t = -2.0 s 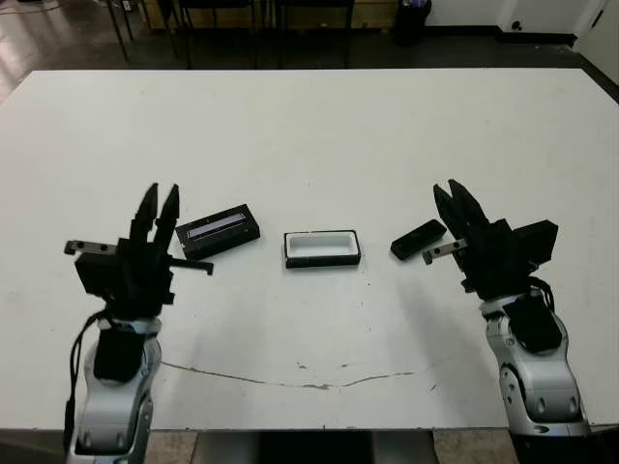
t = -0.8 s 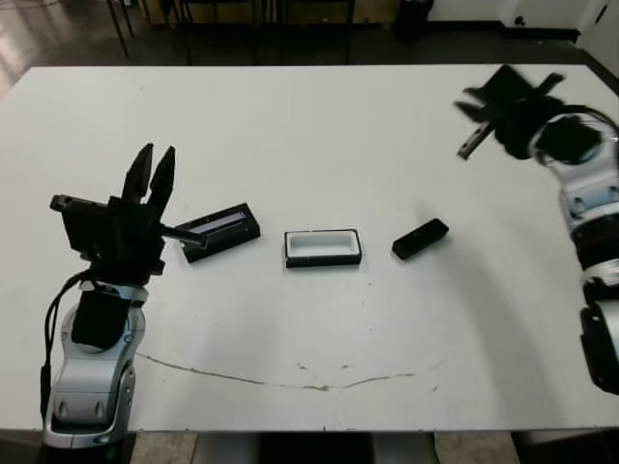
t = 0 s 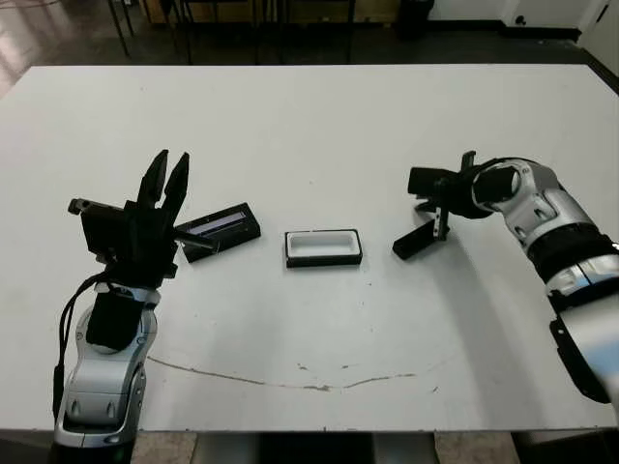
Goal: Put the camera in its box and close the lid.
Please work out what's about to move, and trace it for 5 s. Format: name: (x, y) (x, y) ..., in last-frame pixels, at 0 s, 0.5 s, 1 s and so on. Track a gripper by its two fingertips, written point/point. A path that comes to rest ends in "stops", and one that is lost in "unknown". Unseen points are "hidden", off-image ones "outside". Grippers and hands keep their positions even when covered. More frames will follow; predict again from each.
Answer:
small black camera: (420, 239) (425, 248) (425, 259) (421, 269) stops
left gripper: (165, 150)/(187, 153) (170, 159)/(191, 161) (171, 163)/(192, 166) (174, 166)/(195, 169) (178, 168)/(199, 171) (180, 170)/(201, 172) (181, 171)/(201, 174) (181, 174)/(202, 177) (185, 178)/(205, 181) (188, 183)/(208, 186) (190, 186)/(209, 189)
right gripper: (414, 208)/(416, 197) (436, 232)/(438, 221) (439, 251)/(441, 240) (440, 261)/(440, 250) (456, 237)/(461, 225) (446, 223)/(462, 207) (418, 267)/(453, 227) (400, 297)/(451, 238) (396, 308)/(444, 259) (398, 303)/(438, 272) (397, 300)/(439, 271)

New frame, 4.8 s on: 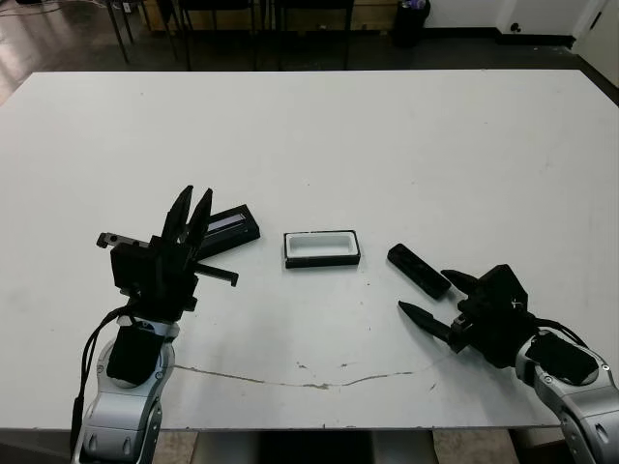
small black camera: (420, 271) (420, 271) (419, 272) (415, 275) (415, 267) (426, 245) (383, 182) (353, 203) (347, 225) (342, 236) (331, 242)
right gripper: (399, 302)/(441, 272) (395, 298)/(437, 270) (391, 295)/(431, 270) (392, 293)/(422, 272) (403, 280)/(420, 266) (413, 257)/(429, 244) (379, 200)/(389, 180) (355, 220)/(359, 194) (354, 240)/(352, 214) (350, 251)/(347, 224) (341, 256)/(338, 229)

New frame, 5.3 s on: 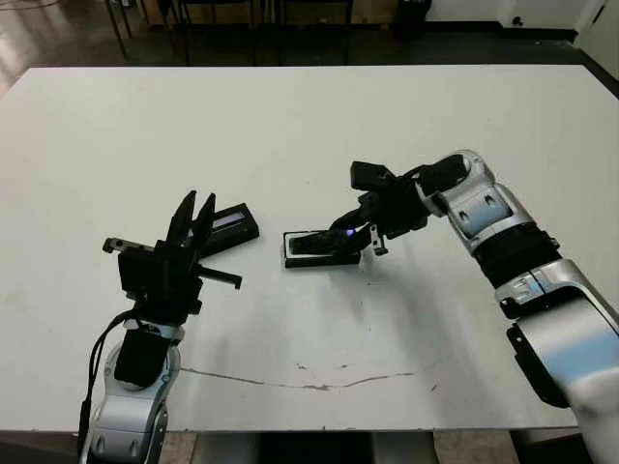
black box lid: (218, 233) (218, 233) (218, 233) (218, 233) (218, 233) (218, 233) (218, 233) (218, 233) (217, 232) (217, 222) (217, 183)
left gripper: (194, 190)/(214, 193) (193, 192)/(212, 195) (192, 192)/(212, 195) (191, 192)/(211, 195) (180, 178)/(201, 183) (149, 132)/(169, 142) (180, 158)/(193, 165) (203, 183)/(214, 199) (198, 202)/(217, 259) (192, 215)/(209, 247) (191, 186)/(214, 210)
right gripper: (333, 255)/(329, 229) (328, 254)/(325, 228) (337, 235)/(336, 186) (345, 213)/(364, 161) (367, 197)/(401, 156) (435, 203)/(448, 192) (435, 206)/(448, 195) (435, 209)/(447, 199) (434, 214)/(446, 204) stops

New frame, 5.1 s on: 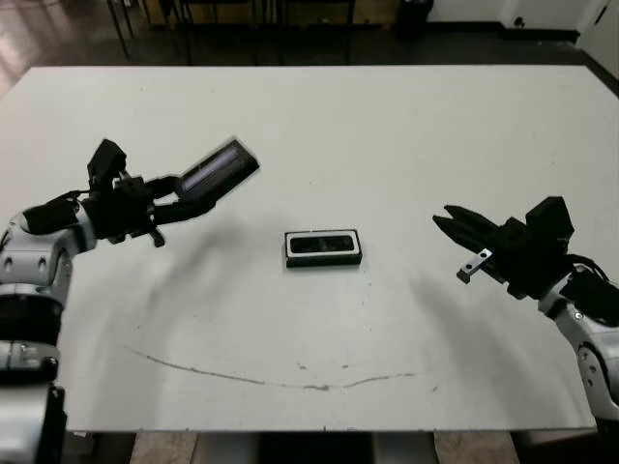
black box lid: (217, 175) (259, 200) (281, 230) (294, 235) (302, 239) (313, 241) (323, 243) (328, 247) (328, 248) (322, 247) (322, 247)
left gripper: (191, 180)/(215, 203) (231, 197)/(251, 229) (256, 221)/(267, 258) (269, 227)/(278, 265) (277, 228)/(285, 266) (288, 230)/(296, 269) (298, 232)/(306, 271) (302, 232)/(310, 271) (305, 229)/(313, 277) (292, 221)/(300, 287) (226, 196)/(249, 265)
right gripper: (432, 217)/(444, 207) (431, 219)/(442, 208) (429, 224)/(441, 213) (430, 228)/(442, 217) (431, 229)/(443, 219) (432, 230)/(443, 220) (432, 232)/(443, 222) (431, 234)/(442, 225) (430, 236)/(442, 226) (430, 236)/(440, 226) (426, 234)/(437, 225)

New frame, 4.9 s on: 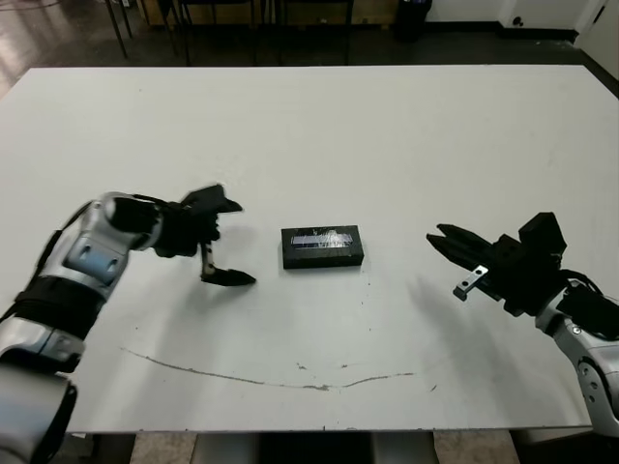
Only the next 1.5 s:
left gripper: (243, 209)/(256, 280) (256, 163)/(297, 201) (318, 188)/(346, 198) (335, 223)/(348, 229)

